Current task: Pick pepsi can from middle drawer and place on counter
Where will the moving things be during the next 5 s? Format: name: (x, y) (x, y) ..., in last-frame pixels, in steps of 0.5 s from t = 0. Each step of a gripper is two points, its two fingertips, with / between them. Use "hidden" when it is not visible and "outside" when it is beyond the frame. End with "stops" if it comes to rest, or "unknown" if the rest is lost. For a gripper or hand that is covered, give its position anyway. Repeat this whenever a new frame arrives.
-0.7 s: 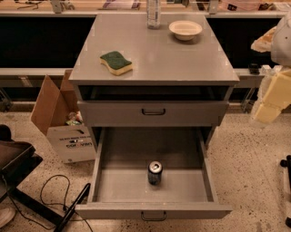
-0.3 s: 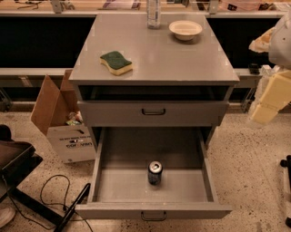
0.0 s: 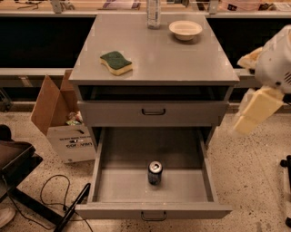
robot gripper: (234, 133)/(239, 63) (211, 157)/(224, 95) (198, 164)/(215, 106) (189, 162)/(208, 105) (179, 169)/(198, 117) (172, 177)/(188, 133) (166, 180)/(182, 140) (160, 183)/(176, 145) (156, 183)/(170, 145) (153, 183)/(164, 149) (151, 182)/(160, 156)

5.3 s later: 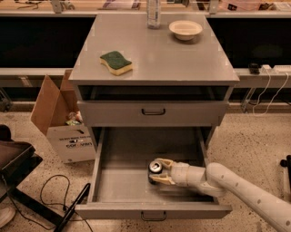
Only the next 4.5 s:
blue pepsi can: (155, 173) (155, 174) (156, 169) (169, 141) (183, 106) (192, 76) (190, 61) (188, 46) (185, 53) (185, 53)
robot gripper: (151, 177)/(156, 160) (151, 179)/(156, 162) (152, 174)/(157, 156) (164, 143)/(168, 125) (178, 106)/(182, 89) (186, 74)/(190, 59) (183, 58)/(187, 44) (180, 43)/(185, 30) (177, 49)/(183, 37) (176, 50)/(182, 37)

